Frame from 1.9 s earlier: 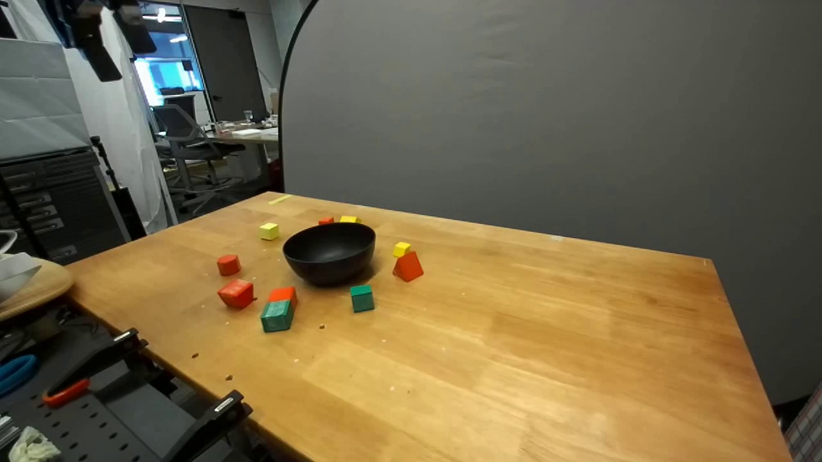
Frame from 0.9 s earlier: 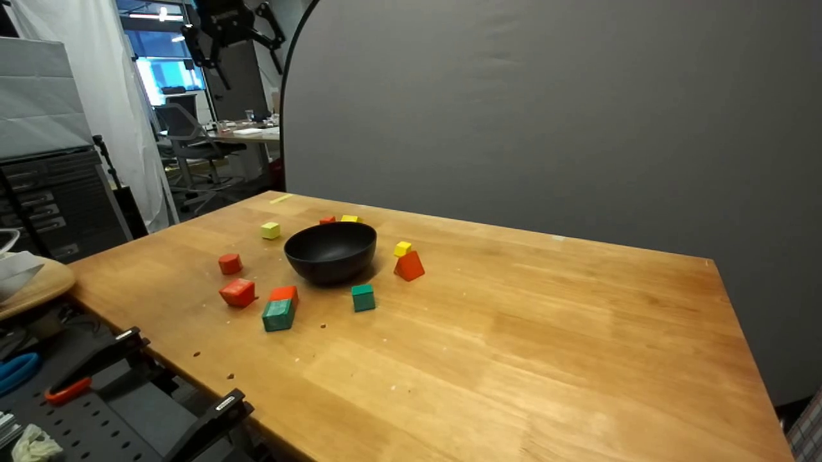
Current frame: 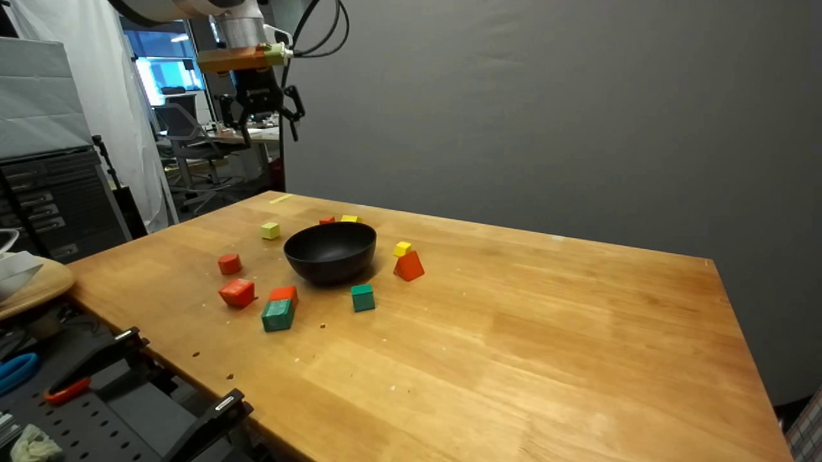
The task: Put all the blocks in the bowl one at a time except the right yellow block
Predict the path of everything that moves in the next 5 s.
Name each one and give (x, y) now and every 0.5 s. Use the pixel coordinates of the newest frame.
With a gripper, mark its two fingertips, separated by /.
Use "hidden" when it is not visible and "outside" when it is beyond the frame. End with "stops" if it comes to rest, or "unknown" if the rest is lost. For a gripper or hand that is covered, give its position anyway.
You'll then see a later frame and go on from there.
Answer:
gripper: (295, 140)/(252, 147) (305, 199)/(264, 202) (316, 222)/(277, 224) (324, 235)/(293, 236) (316, 224)/(307, 224) (317, 183)/(302, 184) (312, 210)/(277, 211) (320, 242)/(291, 241) (325, 238)/(316, 238) (325, 209)/(317, 209) (327, 184)/(318, 184)

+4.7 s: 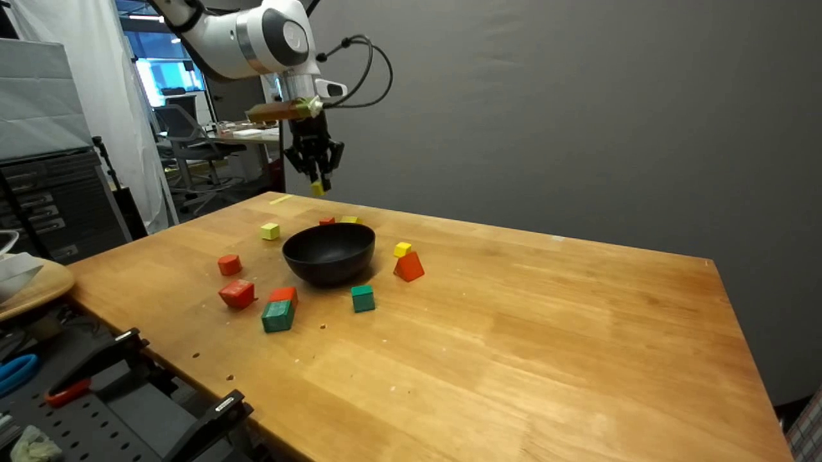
small yellow block: (317, 189) (311, 199) (335, 257) stops
large yellow block: (349, 223) (349, 223) (349, 223) (349, 223) (349, 223) (349, 223) (349, 220) (348, 214) (345, 215) (336, 231) (327, 246)
gripper: (327, 191)/(319, 191) (324, 198)/(315, 198) (328, 217)/(307, 212) (335, 169)/(301, 172) (342, 175)/(309, 179) (359, 193)/(326, 196) (367, 224)/(334, 225) (359, 229)/(342, 230) (355, 207)/(338, 208) (336, 202)/(320, 202) (335, 238)/(315, 233)

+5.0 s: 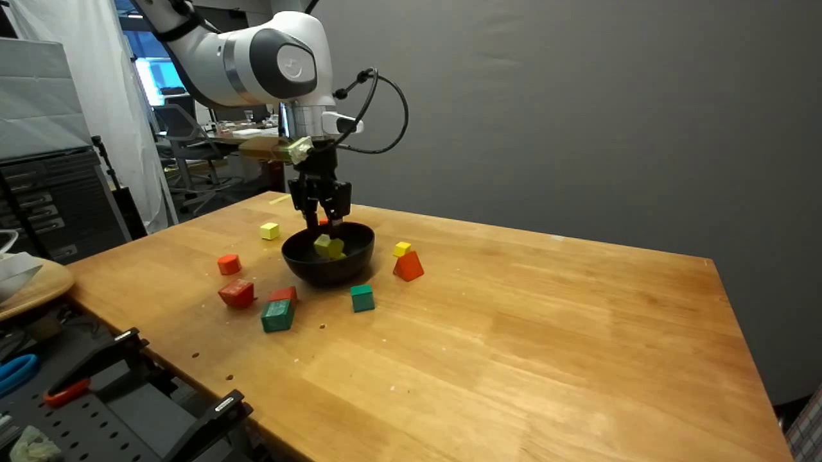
large yellow block: (327, 246) (313, 261) stops
small red block: (326, 222) (326, 222) (326, 222) (326, 222) (326, 222) (326, 222) (331, 213) (338, 203) (348, 192) (351, 206) (356, 240)
gripper: (335, 238)/(315, 233) (332, 208)/(298, 205) (313, 173)/(277, 175) (321, 189)/(286, 191) (347, 201)/(316, 202) (352, 220)/(321, 220) (337, 223)/(320, 224) (340, 219)/(329, 219) (359, 189)/(349, 190) (365, 210)/(355, 208) (351, 220)/(335, 215)

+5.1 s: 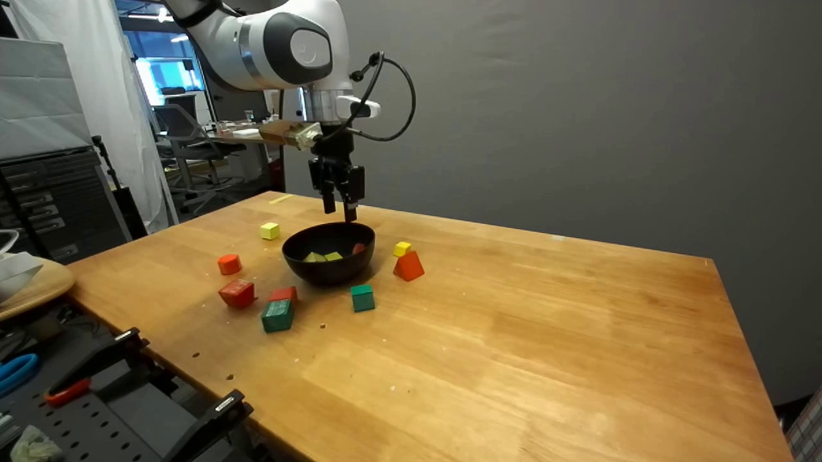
gripper: (351, 221)/(331, 214) (346, 201)/(316, 198) (279, 191)/(245, 189) (282, 215)/(251, 210) (290, 234)/(262, 229) (286, 230)/(275, 228) (287, 211)/(284, 211) (299, 215)/(282, 213) (288, 233)/(258, 228) (283, 239)/(264, 235) (280, 232)/(265, 228)

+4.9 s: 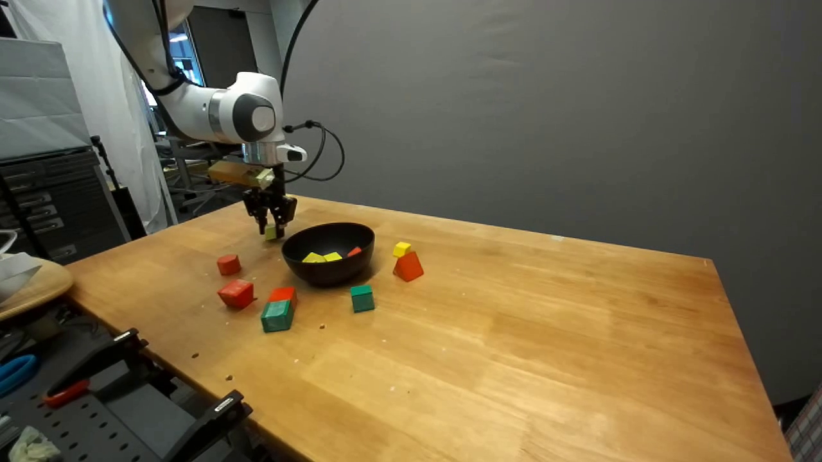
pale yellow cube: (271, 232) (298, 202) (343, 208) (321, 257) stops
red cylinder block: (229, 264) (229, 264) (229, 264) (229, 264) (229, 264) (229, 264) (229, 264) (230, 264) (232, 261) (232, 252) (261, 219)
gripper: (280, 236)/(265, 233) (309, 204)/(294, 203) (355, 214)/(341, 212) (346, 232)/(327, 225) (339, 223)/(311, 217) (276, 206)/(242, 206) (246, 240)/(205, 241) (246, 269)/(208, 266) (242, 274)/(224, 273) (241, 267)/(223, 267) (265, 227)/(248, 227)

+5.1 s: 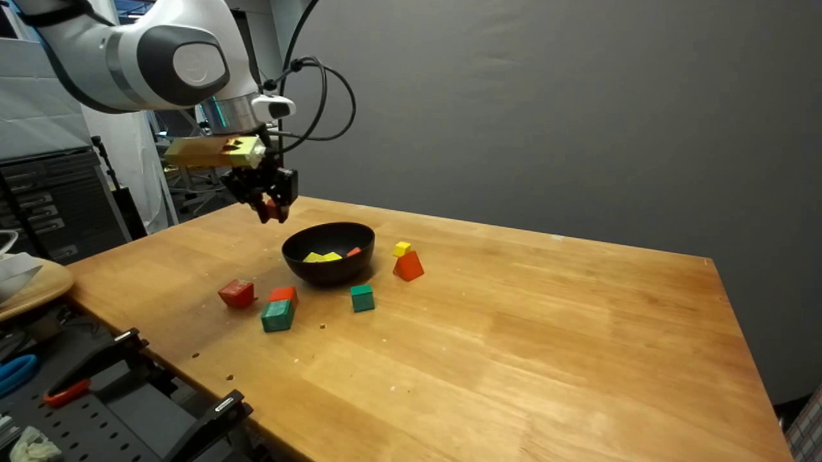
red cylinder block: (271, 209) (323, 224) (354, 253) stops
red triangular block: (408, 267) (408, 267) (408, 267) (408, 267) (408, 267) (408, 267) (408, 267) (408, 267) (407, 266) (404, 252) (402, 223)
gripper: (284, 221)/(268, 221) (331, 235)/(316, 233) (344, 239)/(311, 234) (316, 200)/(280, 204) (313, 200)/(276, 204) (354, 169)/(326, 171) (390, 211)/(370, 203) (414, 255)/(397, 240) (416, 273)/(405, 259) (415, 269)/(407, 257) (407, 214)/(397, 205)

